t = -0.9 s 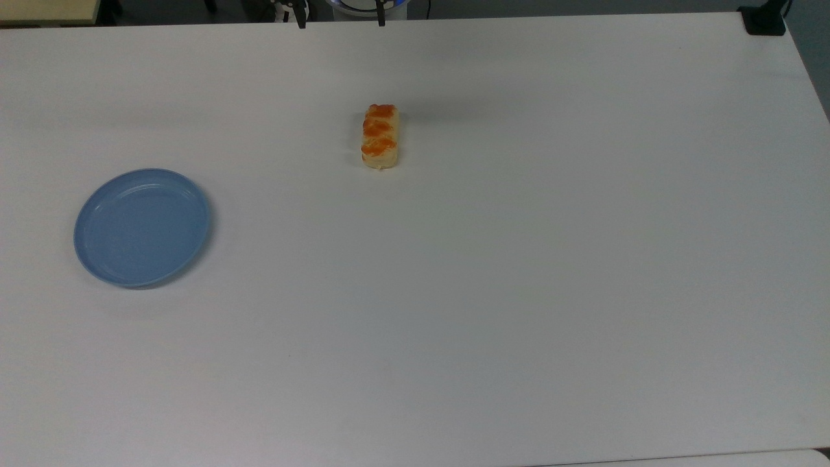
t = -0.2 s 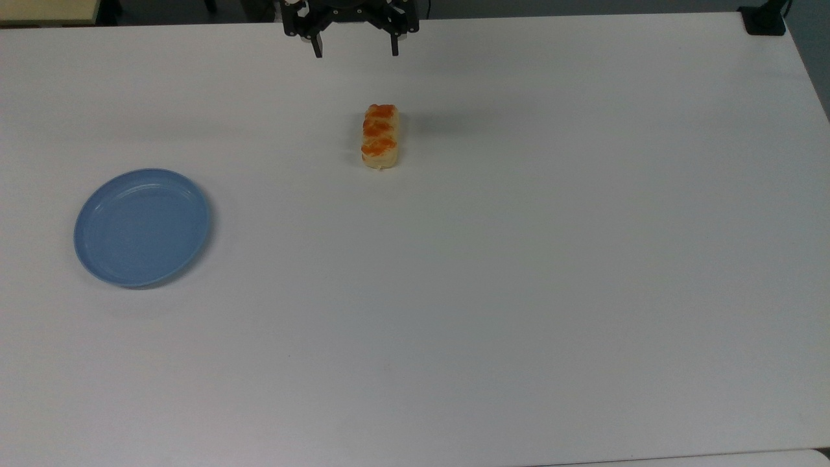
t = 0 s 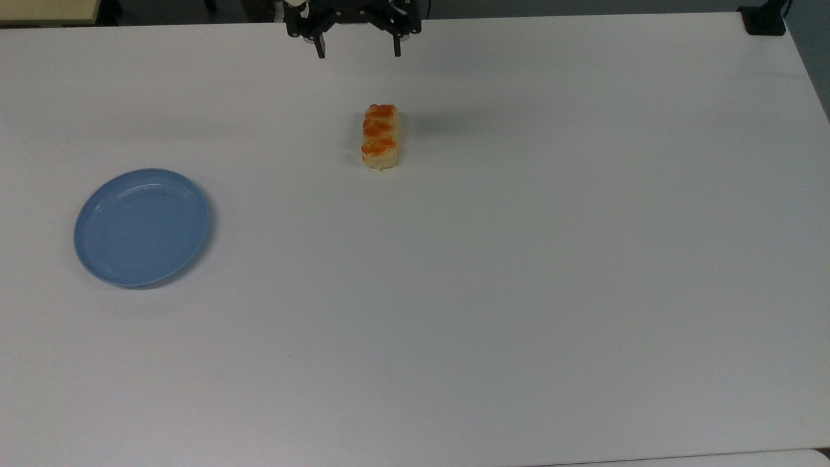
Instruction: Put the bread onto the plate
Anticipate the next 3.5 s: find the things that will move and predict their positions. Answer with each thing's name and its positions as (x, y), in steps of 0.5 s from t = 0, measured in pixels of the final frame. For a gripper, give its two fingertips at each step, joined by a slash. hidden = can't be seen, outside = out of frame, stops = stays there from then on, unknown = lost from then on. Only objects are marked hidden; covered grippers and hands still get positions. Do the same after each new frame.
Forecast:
golden bread loaf: (380, 136) (380, 136) (380, 136) (380, 136) (350, 135) (209, 143) (160, 213) (156, 236)
gripper: (326, 57)/(394, 55) (394, 92)/(456, 92) (369, 124)/(423, 126) (360, 144)/(404, 146) (357, 151)/(370, 151) (198, 153)/(214, 155) (156, 223)/(172, 227) (139, 234)/(183, 246)

